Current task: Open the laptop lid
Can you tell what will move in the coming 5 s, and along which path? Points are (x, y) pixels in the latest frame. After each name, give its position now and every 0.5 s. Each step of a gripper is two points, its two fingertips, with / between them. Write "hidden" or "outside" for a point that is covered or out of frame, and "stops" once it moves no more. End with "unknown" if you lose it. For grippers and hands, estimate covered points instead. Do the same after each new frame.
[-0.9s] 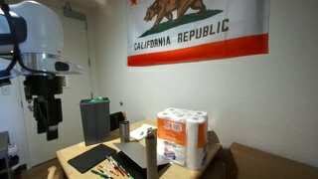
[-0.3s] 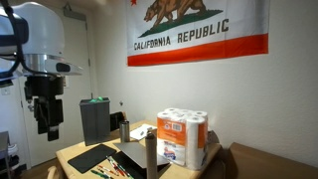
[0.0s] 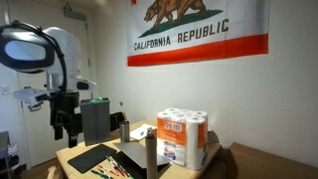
gray laptop with black keyboard: (140, 159) (140, 159) (140, 159) (140, 159) (140, 159) (140, 159) (140, 159) (141, 157) (142, 155) (143, 153) (144, 152)
gripper: (73, 146)/(59, 139) (100, 160)/(85, 152) (107, 164)/(93, 157) (113, 169)/(100, 163) (120, 172)/(108, 167) (129, 166)/(118, 161) (133, 167)/(123, 162) (140, 161)/(130, 157) (148, 148)/(138, 145) (150, 139)/(139, 138) (152, 135)/(142, 135)

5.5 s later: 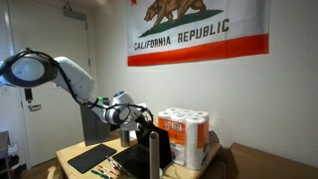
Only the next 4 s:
gripper: (154, 132)/(144, 132) (155, 128)/(146, 129) (156, 126)/(147, 127) (157, 126)/(147, 127) (156, 126)/(147, 127) (157, 122)/(147, 122) (148, 119)/(138, 119) (136, 120)/(124, 117) (119, 125)/(107, 120)

